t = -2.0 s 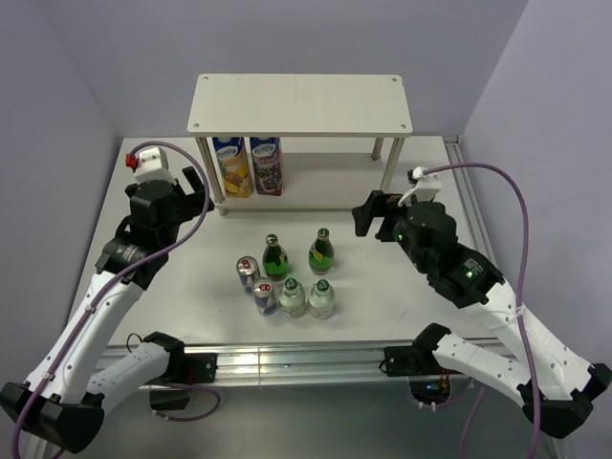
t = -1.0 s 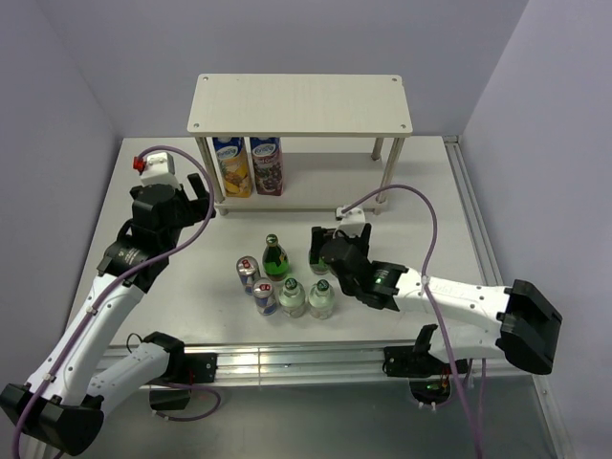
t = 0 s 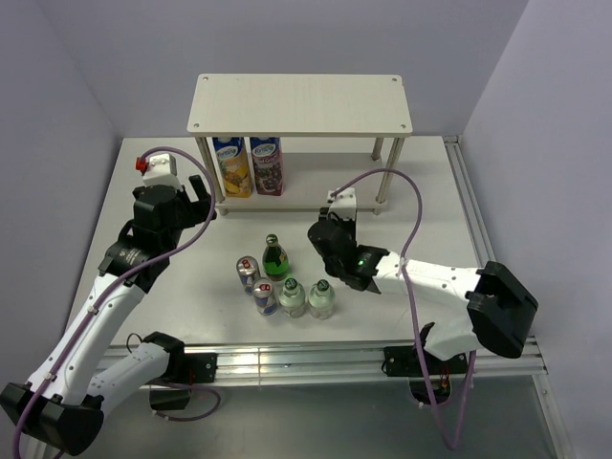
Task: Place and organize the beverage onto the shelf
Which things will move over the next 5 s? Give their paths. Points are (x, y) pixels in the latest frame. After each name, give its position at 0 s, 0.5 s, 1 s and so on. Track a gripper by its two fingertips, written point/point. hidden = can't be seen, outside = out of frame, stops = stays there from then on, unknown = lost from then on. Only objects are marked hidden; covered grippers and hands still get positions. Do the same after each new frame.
robot's right gripper: (332, 218)/(344, 218) (365, 167)/(376, 170) (358, 152)/(368, 155) (351, 141)/(374, 149) (346, 149)/(376, 159) (313, 181)/(346, 185) (261, 245)/(292, 238) (261, 249)/(290, 242) (269, 238)/(283, 235) (285, 226)/(299, 224) (323, 170)/(336, 172)

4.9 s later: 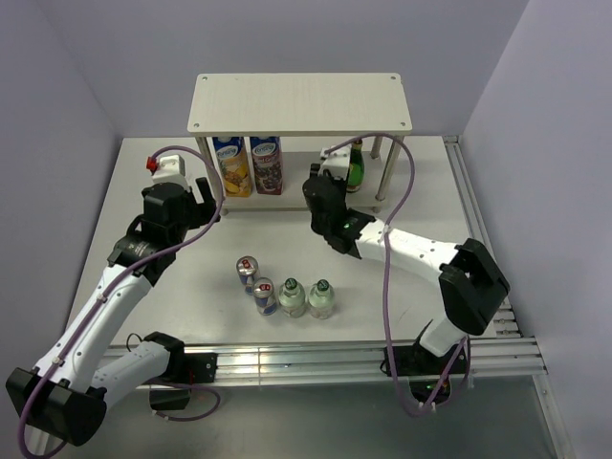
clear glass bottle: (321, 299) (321, 299) (321, 299) (321, 299) (321, 299) (321, 299) (321, 299) (321, 299) (321, 299) (323, 298) (334, 278)
robot's left gripper: (180, 207)/(214, 201) (181, 208)/(215, 202) (183, 209)/(217, 203) (184, 209)/(217, 203) (184, 209)/(217, 203) (183, 209)/(216, 203) (182, 209)/(216, 203) (184, 209)/(219, 203) (185, 209)/(220, 204) (186, 209)/(220, 204) (195, 208)/(230, 205)
robot's right gripper: (320, 176)/(334, 178) (324, 158)/(337, 160) (323, 147)/(335, 150) (324, 144)/(336, 148) (318, 141)/(340, 148) (310, 146)/(341, 153) (303, 181)/(338, 184) (320, 257)/(354, 255) (315, 284)/(347, 278) (316, 282)/(333, 280) (330, 275)/(340, 273)

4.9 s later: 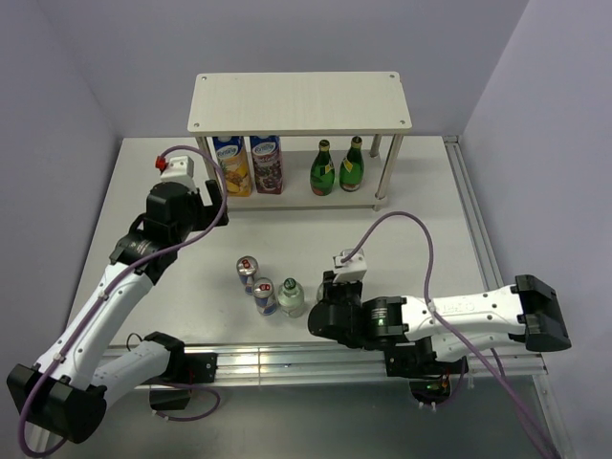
clear glass bottle: (329, 295) (357, 209) (357, 120) (369, 86) (365, 76) (360, 72) stops
robot's left gripper: (191, 209)/(226, 205) (232, 215)/(265, 224) (228, 221)/(261, 233) (227, 221)/(260, 233) (225, 220)/(259, 231) (225, 221)/(258, 232) (223, 220)/(257, 231) (221, 219)/(255, 229) (219, 219)/(253, 228) (215, 217)/(250, 226) (214, 217)/(250, 225)
robot's right gripper: (326, 277)/(337, 275) (359, 196)/(372, 197) (365, 77)/(379, 80) (377, 50)/(390, 53) (371, 45)/(384, 47) (351, 47)/(377, 51) (340, 75)/(378, 77) (346, 94)/(383, 97) (310, 230)/(344, 221) (283, 289)/(316, 274) (282, 279)/(308, 269)

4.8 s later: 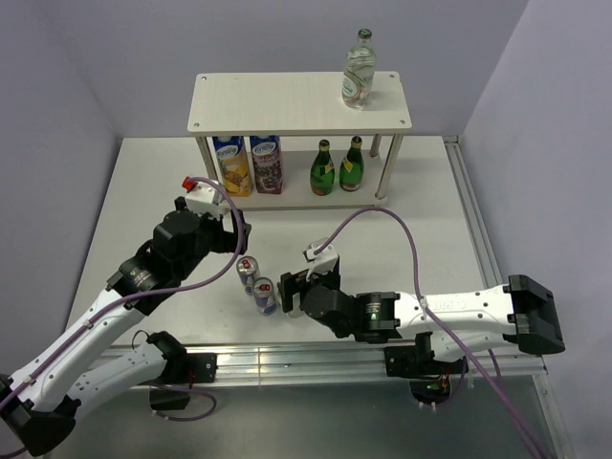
clear glass bottle: (292, 297) (297, 293) (302, 288) (309, 225) (316, 125) (319, 98) (325, 88) (331, 84) stops
robot's right gripper: (279, 283)/(310, 271) (282, 276)/(298, 271) (288, 273)/(299, 269) (304, 197)/(317, 195) (317, 79)/(332, 79) (312, 57)/(325, 57) (319, 46)/(333, 45) (327, 39)/(340, 39) (315, 49)/(348, 50) (323, 54)/(363, 56) (340, 90)/(381, 94)

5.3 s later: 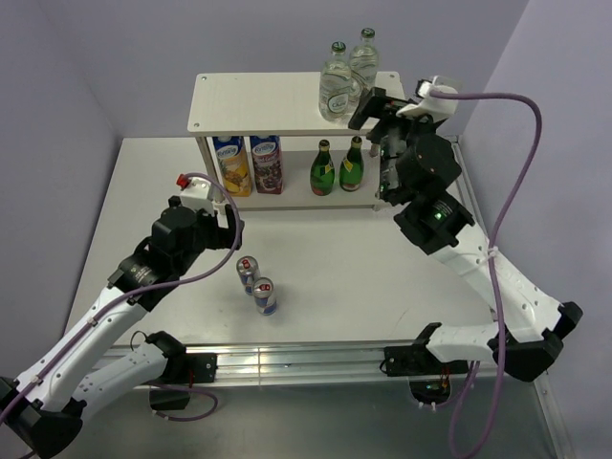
blue and silver can: (265, 296) (265, 296) (265, 296) (266, 296) (282, 291) (298, 286) (315, 286) (325, 285) (326, 281) (324, 272) (330, 246)
robot's left gripper: (207, 216)/(243, 222) (240, 253)/(275, 259) (223, 273)/(259, 272) (203, 273)/(236, 268) (207, 276)/(241, 272) (227, 281)/(263, 279) (238, 288)/(272, 287) (237, 270)/(264, 267) (251, 249)/(271, 248) (213, 140)/(237, 137) (210, 109)/(233, 107)
robot's right gripper: (363, 89)/(405, 99) (330, 231)/(365, 228) (289, 318)/(320, 302) (256, 322)/(285, 306) (255, 296)/(273, 288) (284, 289)/(304, 284) (307, 286)/(327, 284) (313, 290)/(333, 288) (315, 288)/(335, 286) (310, 274)/(332, 272) (311, 249)/(335, 245)

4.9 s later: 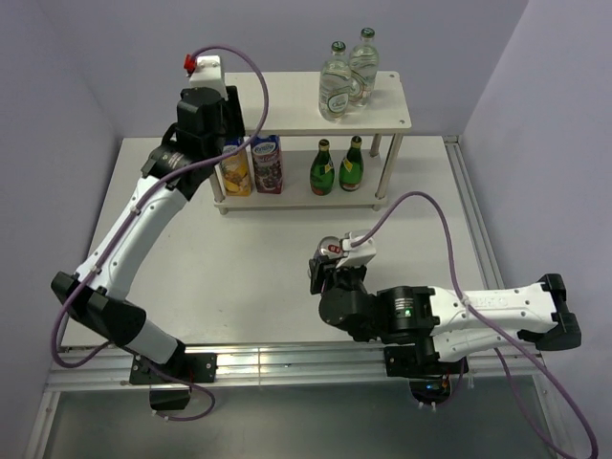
blue and silver can: (326, 258) (344, 198) (308, 155) (293, 123) (262, 101) (267, 87) (262, 88) stops
robot's left gripper: (212, 114)/(235, 112) (206, 99)/(229, 97) (206, 107)/(238, 105) (202, 107)/(240, 105) (162, 110)/(202, 103) (155, 130)/(191, 121) (148, 129)/(185, 119) (147, 129)/(184, 119) (149, 133)/(185, 123) (191, 157)/(226, 156) (171, 208)/(204, 214)
robot's right gripper: (311, 260)/(334, 256) (323, 197)/(351, 193) (289, 153)/(319, 146) (274, 126)/(304, 120) (245, 105)/(272, 99) (254, 89)/(278, 85) (246, 91)/(270, 87) (238, 83)/(274, 79) (248, 108)/(288, 102) (309, 190)/(352, 184) (393, 228)/(429, 227)

